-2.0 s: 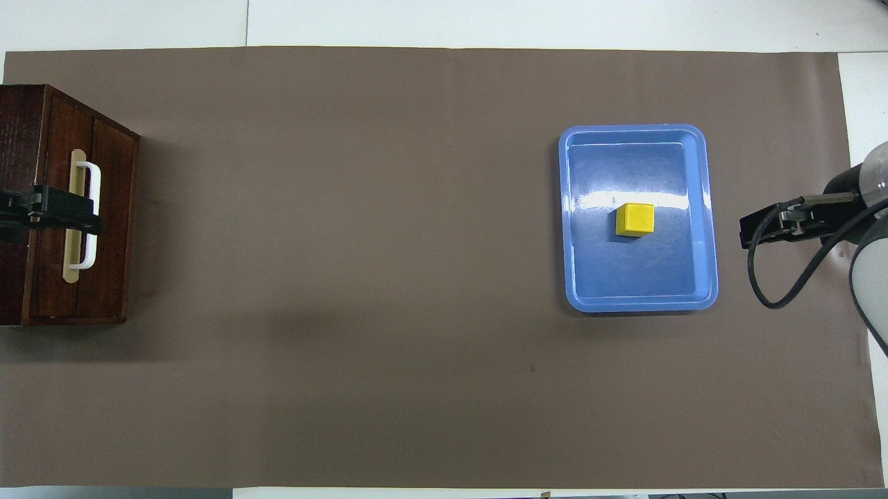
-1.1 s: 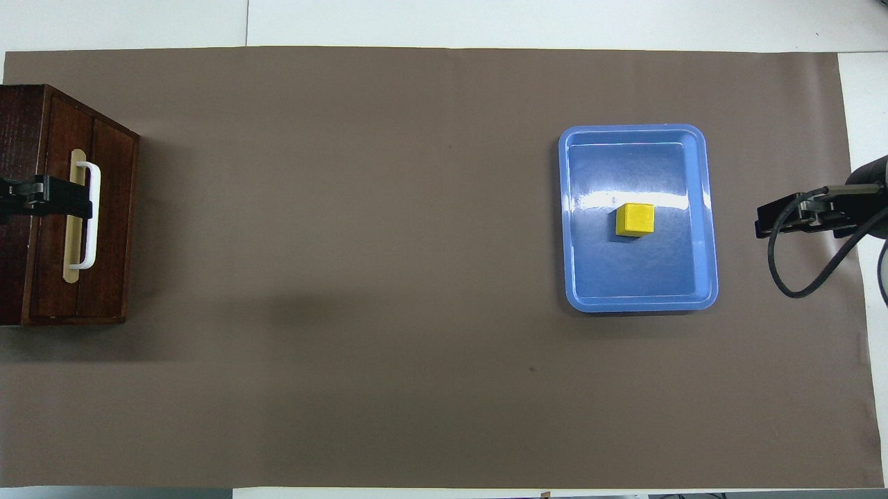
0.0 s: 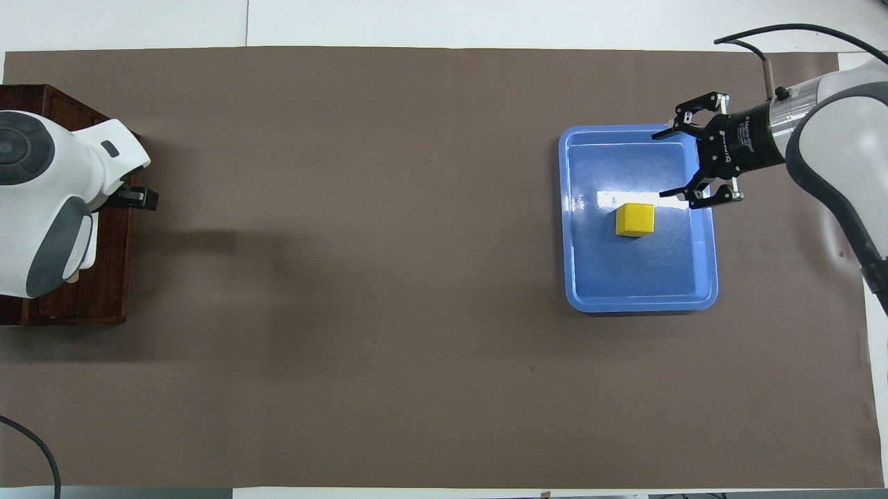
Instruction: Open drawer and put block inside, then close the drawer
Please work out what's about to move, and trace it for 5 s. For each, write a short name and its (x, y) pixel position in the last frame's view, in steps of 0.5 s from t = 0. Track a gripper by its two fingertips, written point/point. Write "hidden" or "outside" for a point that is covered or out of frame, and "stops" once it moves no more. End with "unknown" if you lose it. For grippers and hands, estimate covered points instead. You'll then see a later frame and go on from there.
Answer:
yellow block: (635, 219) (635, 219) (635, 219) (635, 219) (635, 219) (635, 219) (635, 219) (635, 219) (634, 220) (634, 220) (623, 187)
wooden drawer with white handle: (58, 211) (60, 210) (78, 208) (98, 208) (108, 208) stops
robot's left gripper: (138, 201)/(73, 191) (153, 205)/(91, 195) (202, 193)/(143, 191) (251, 193)/(194, 194) (246, 187)/(186, 189) (235, 164)/(173, 180) (235, 152)/(184, 194) (239, 162)/(199, 215) (230, 164)/(201, 222) (219, 150)/(203, 212) (219, 151)/(207, 214)
robot's right gripper: (664, 191)/(656, 139) (663, 221)/(660, 174) (663, 238)/(659, 192) (654, 247)/(653, 203) (649, 244)/(651, 200) (644, 246)/(646, 203) (643, 242)/(645, 202) (639, 239)/(641, 203) (638, 235)/(639, 207) (638, 235)/(638, 207) (636, 210)/(636, 180)

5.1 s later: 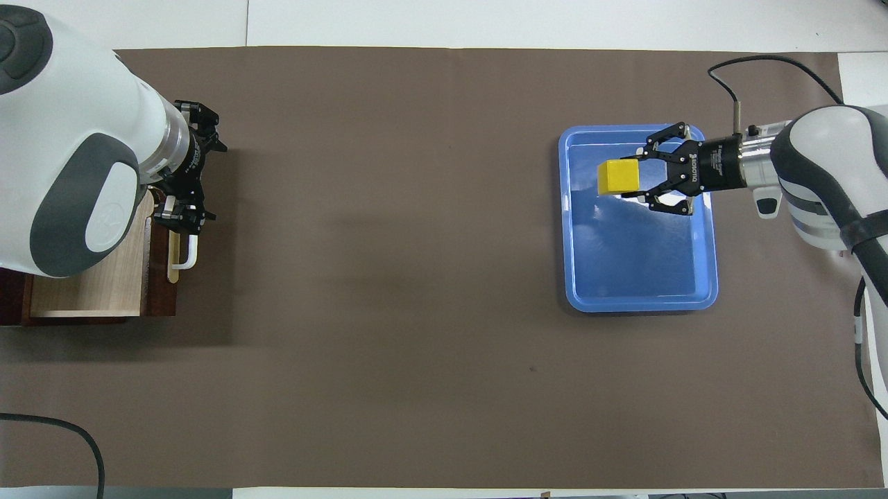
yellow block: (619, 176) (507, 164) (403, 200) (393, 200) (392, 196) (392, 195) (391, 195) (390, 196) (390, 199) (359, 194) (157, 161)
robot's left gripper: (217, 150)/(208, 213) (206, 139)/(206, 203) (227, 147)/(238, 208) (297, 154)/(311, 211) (369, 176)/(381, 231) (374, 164)/(386, 219) (381, 176)/(389, 218) (380, 180)/(385, 212) (382, 181)/(388, 213) (328, 171)/(332, 206) (145, 140)/(145, 179)
robot's right gripper: (626, 195)/(624, 165) (511, 177)/(508, 145) (417, 215)/(412, 184) (404, 216)/(400, 184) (401, 213)/(397, 181) (400, 213)/(396, 181) (400, 210)/(397, 177) (399, 212)/(395, 180) (413, 210)/(410, 161) (523, 184)/(518, 130) (650, 212)/(618, 157)

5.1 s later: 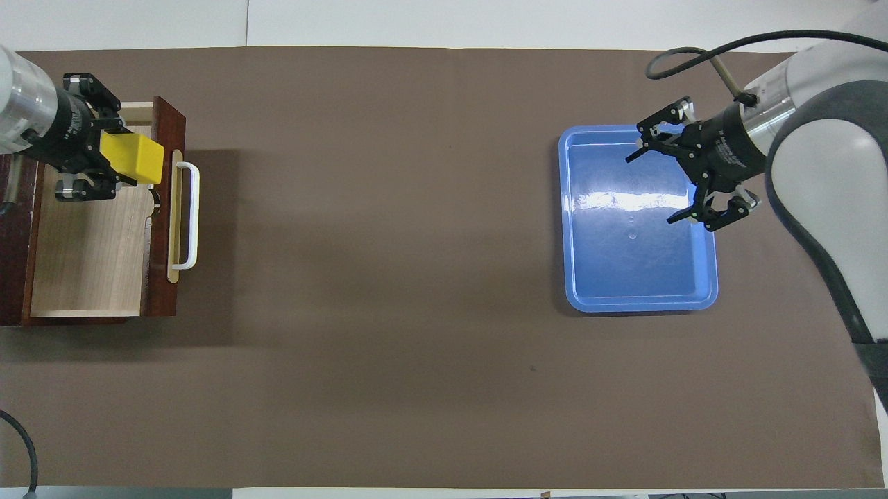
yellow block: (132, 157) (73, 179) (91, 198) (118, 219) (118, 219) (118, 219) (98, 219) hidden hidden hidden hidden
wooden drawer with white handle: (108, 208) (108, 208) (108, 208) (108, 208) (108, 208) (108, 208) (97, 212) (65, 213) stops
robot's left gripper: (129, 140)/(128, 179) (72, 161)/(66, 197) (102, 184)/(99, 217) (116, 198)/(113, 238) (97, 154)/(93, 216) (189, 175)/(178, 232) (149, 178)/(141, 235) (75, 181)/(70, 239) (56, 177)/(49, 236) (68, 206)/(14, 255) (105, 245)/(33, 267)
robot's right gripper: (669, 214)/(633, 159) (779, 205)/(706, 187) (804, 191)/(730, 188) (809, 184)/(735, 188) (828, 188)/(754, 190) (828, 189)/(754, 191) (830, 189)/(756, 191) (827, 189)/(753, 191) (831, 194)/(756, 195) stops

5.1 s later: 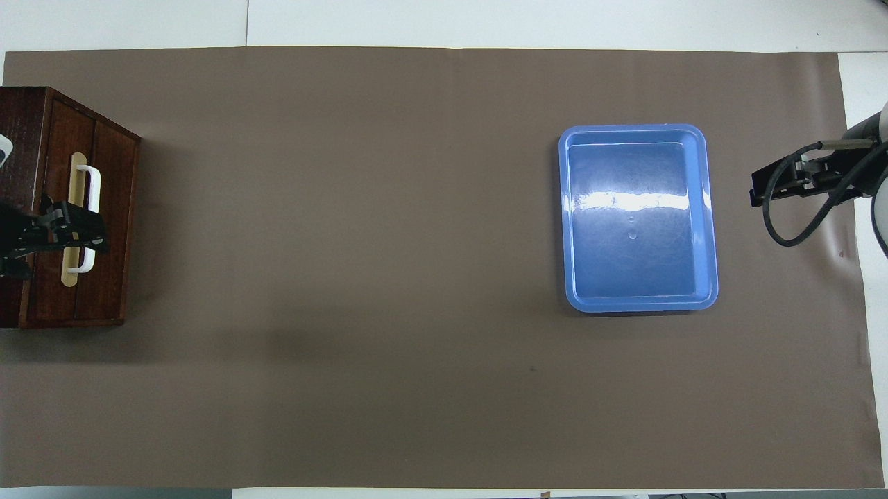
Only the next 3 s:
robot's left gripper: (106, 245)/(35, 265) (99, 237)/(26, 242) (117, 238)/(43, 240) (107, 238)/(32, 240) (103, 229)/(27, 230) (101, 225)/(25, 227) (96, 225)/(20, 227)

